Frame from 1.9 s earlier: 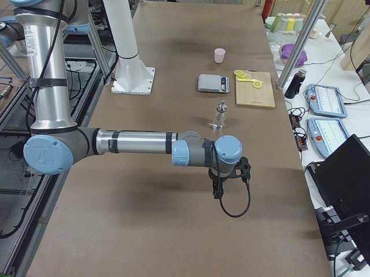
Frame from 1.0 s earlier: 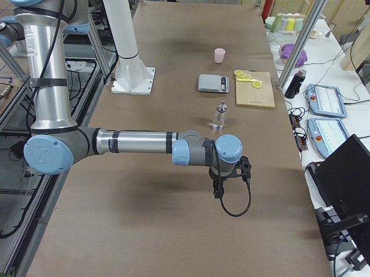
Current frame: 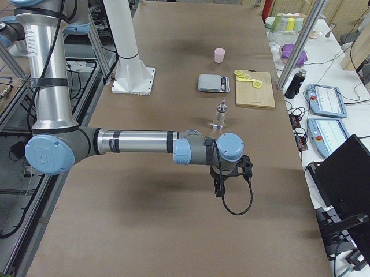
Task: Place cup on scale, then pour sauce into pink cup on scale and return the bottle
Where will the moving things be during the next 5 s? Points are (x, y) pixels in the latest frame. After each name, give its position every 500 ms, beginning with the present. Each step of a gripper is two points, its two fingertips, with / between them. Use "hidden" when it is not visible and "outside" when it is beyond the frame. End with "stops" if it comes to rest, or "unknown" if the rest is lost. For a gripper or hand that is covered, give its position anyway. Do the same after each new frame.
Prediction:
pink cup: (220, 55) (220, 55) (220, 55) (220, 55) (220, 55) (220, 56) (220, 58) (221, 59) (219, 64) (215, 72) hidden
robot's left gripper: outside/(222, 0) (226, 12)/(225, 18) (217, 35)/(219, 41) (217, 44)/(218, 51) (218, 47)/(219, 53) (219, 51)/(220, 54) (220, 52)/(220, 53) (220, 51)/(220, 51) (216, 65)/(216, 66) (213, 70)/(213, 70) (212, 67)/(214, 71)
robot's right gripper: (215, 172)/(217, 192) (216, 172)/(218, 192) (216, 172)/(218, 192) (216, 172)/(218, 192) (215, 172)/(218, 193) (216, 172)/(218, 193) (216, 172)/(218, 193) (216, 172)/(219, 192) (218, 169)/(221, 189) (225, 137)/(231, 155) (231, 104)/(236, 121)

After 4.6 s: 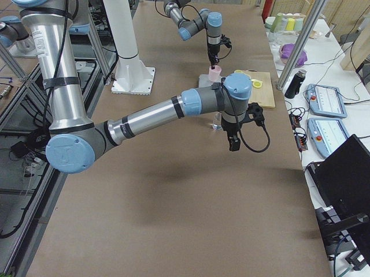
clear glass sauce bottle: (219, 117) (219, 117) (219, 117) (219, 117) (219, 117) (219, 117) (219, 117) (219, 117) (219, 117) (223, 112) (227, 105)
robot's left gripper: (213, 71)/(213, 71) (212, 66)/(215, 70) (217, 42)/(221, 48) (222, 29)/(225, 36) (223, 23)/(225, 30) stops
robot's right gripper: (226, 132)/(232, 150) (232, 100)/(237, 116) (223, 83)/(230, 98) (211, 92)/(216, 105) (208, 103)/(212, 116) (209, 109)/(212, 121) (213, 111)/(215, 122) (216, 113)/(218, 124) (217, 115)/(219, 126) (219, 116)/(221, 123) (225, 110)/(228, 116)

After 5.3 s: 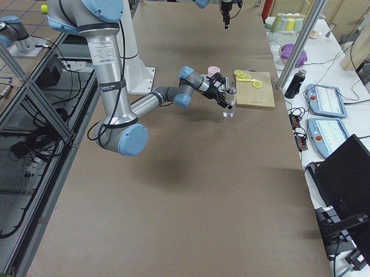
clear glass sauce bottle: (230, 102) (228, 94) (226, 87) (225, 83) (225, 80) (225, 77) (225, 77) (228, 83) (230, 88) (229, 97) (227, 106)
robot's right gripper: (228, 103)/(231, 109) (226, 92)/(230, 92) (223, 89)/(228, 84) (225, 87)/(229, 79) (226, 83)/(229, 74) (227, 83)/(228, 73) (226, 83)/(228, 74) (226, 85)/(229, 79) (228, 92)/(233, 92) (228, 100)/(232, 105) (224, 110)/(228, 117)

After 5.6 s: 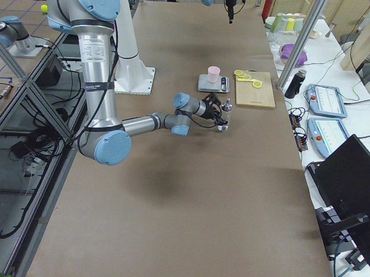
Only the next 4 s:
robot's left gripper: (228, 19)/(229, 25) (228, 19)/(229, 25) (228, 19)/(229, 25) (228, 19)/(229, 25) (228, 17)/(229, 24) (227, 12)/(227, 19) outside/(230, 2) outside outside/(219, 1)
robot's right gripper: (223, 116)/(227, 124) (223, 121)/(227, 128) (223, 117)/(229, 129) (213, 119)/(218, 131) (206, 114)/(210, 127) (213, 120)/(220, 133) (221, 147)/(223, 165) (215, 168)/(214, 188) (208, 173)/(206, 194)

